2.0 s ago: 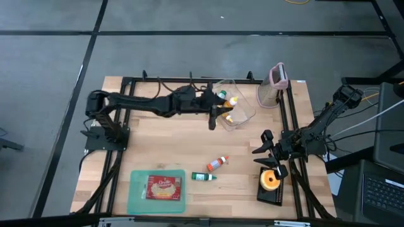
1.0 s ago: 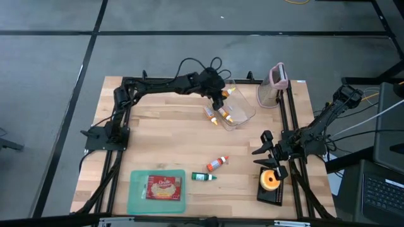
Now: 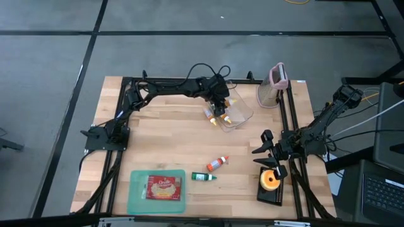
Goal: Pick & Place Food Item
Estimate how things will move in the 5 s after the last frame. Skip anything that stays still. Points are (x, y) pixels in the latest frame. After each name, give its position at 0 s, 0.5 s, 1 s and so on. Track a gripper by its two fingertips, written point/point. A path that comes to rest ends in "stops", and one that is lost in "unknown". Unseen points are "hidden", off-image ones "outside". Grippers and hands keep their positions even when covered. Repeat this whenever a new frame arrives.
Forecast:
yellow food coloring bottle: (227, 103) (233, 108) stops
robot's left gripper: (226, 102)/(227, 107) (233, 105)/(234, 112) (254, 99)/(254, 109) (244, 101)/(243, 113) (200, 118)/(201, 127) (196, 128)/(197, 135) (199, 142)/(199, 149) (205, 160)/(205, 167) (205, 173)/(204, 181) stops

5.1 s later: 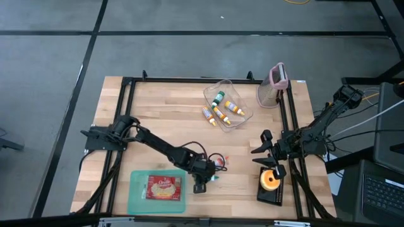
dark teal food coloring bottle: (206, 177) (217, 172) (231, 136) (225, 104) (229, 113) (233, 122) stops
robot's left gripper: (208, 176)/(208, 181) (218, 173)/(217, 178) (236, 130)/(236, 135) (227, 99)/(227, 103) (234, 105)/(235, 108) (233, 108)/(234, 114) (232, 113)/(231, 120) (212, 140)/(212, 147) (216, 150)/(219, 156) (217, 153)/(220, 160) (232, 136)/(233, 144)
robot's right gripper: (253, 160)/(251, 153) (253, 160)/(251, 153) (253, 160)/(251, 153) (253, 161)/(251, 154) (254, 160)/(251, 153) (254, 161)/(251, 153) (253, 161)/(251, 154) (253, 160)/(251, 153) (253, 159)/(251, 152) (253, 159)/(251, 152) (243, 161)/(242, 154)

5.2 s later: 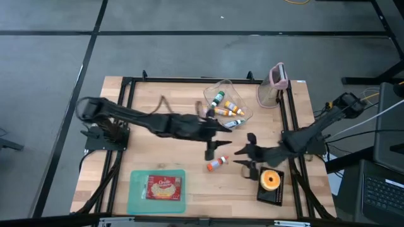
red food coloring bottle: (217, 163) (216, 164) (214, 164) (214, 165) (212, 165) (207, 165) (201, 165) (204, 133) (218, 104) (230, 95) (231, 100)
robot's left gripper: (231, 132)/(232, 141) (196, 137)/(196, 147) (187, 142)/(188, 152) (187, 145)/(187, 155) (187, 145)/(187, 156) (187, 147)/(187, 157) (188, 147)/(187, 158) (188, 148)/(187, 159) (188, 150)/(187, 160) (188, 149)/(188, 159) (192, 139)/(193, 148)
robot's right gripper: (234, 161)/(233, 154) (228, 165)/(227, 159) (224, 163)/(222, 158) (220, 163)/(217, 157) (220, 162)/(217, 156) (217, 163)/(216, 160) (210, 162)/(210, 161) (213, 134)/(213, 132) (230, 98)/(231, 97) (239, 103)/(241, 100) (222, 104)/(225, 96)

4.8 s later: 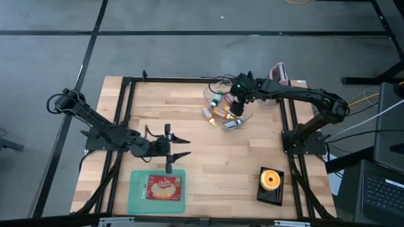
robot's left gripper: (191, 142)/(191, 152) (195, 137)/(196, 144) (206, 127)/(205, 134) (211, 121)/(208, 127) (215, 119)/(212, 125) (215, 119)/(211, 125) (219, 120)/(215, 125) (212, 118)/(208, 124) (208, 119)/(206, 122) (210, 121)/(209, 121) (219, 119)/(217, 123)
robot's right gripper: (232, 104)/(236, 97) (223, 103)/(223, 94) (233, 113)/(233, 102) (233, 121)/(233, 110) (233, 122)/(233, 111) (232, 122)/(231, 111) (230, 123)/(230, 112) (230, 124)/(230, 113) (230, 125)/(230, 114) (230, 125)/(230, 114) (232, 130)/(230, 119)

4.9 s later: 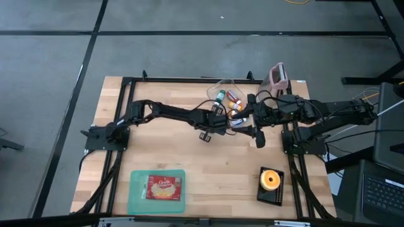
yellow food coloring bottle: hidden hidden hidden (195, 115) (194, 116) (194, 117) (197, 110) hidden (226, 97) stops
robot's left gripper: (216, 122)/(214, 125) (202, 112)/(200, 120) (202, 111)/(200, 121) (202, 112)/(201, 121) (199, 115)/(198, 123) (198, 117)/(197, 121) (202, 111)/(202, 115) (228, 94)/(228, 99) (237, 93)/(238, 98) (243, 86)/(242, 96) (201, 93)/(197, 108)
robot's right gripper: (231, 130)/(230, 118) (233, 135)/(231, 124) (234, 140)/(231, 128) (235, 141)/(232, 129) (235, 141)/(232, 129) (235, 141)/(232, 129) (235, 141)/(232, 129) (234, 140)/(232, 129) (234, 140)/(232, 129) (238, 145)/(233, 133) (280, 156)/(273, 142)

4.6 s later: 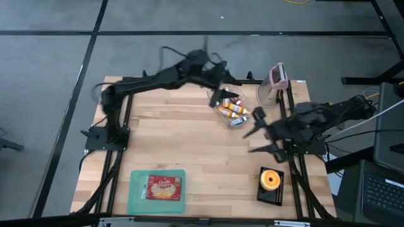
robot's left gripper: (242, 85)/(240, 95) (187, 100)/(184, 116) (166, 139)/(163, 152) (158, 167)/(150, 178) (157, 161)/(150, 174) (154, 149)/(149, 160) (156, 147)/(152, 158) (154, 161)/(147, 169) (153, 163)/(147, 171) stops
robot's right gripper: (246, 151)/(240, 138) (279, 162)/(272, 148) (266, 174)/(259, 162) (268, 179)/(260, 167) (268, 179)/(260, 168) (286, 174)/(277, 165) (281, 175)/(272, 166) (278, 177)/(269, 169) (271, 177)/(263, 169) (268, 174)/(261, 165) (269, 173)/(262, 165)

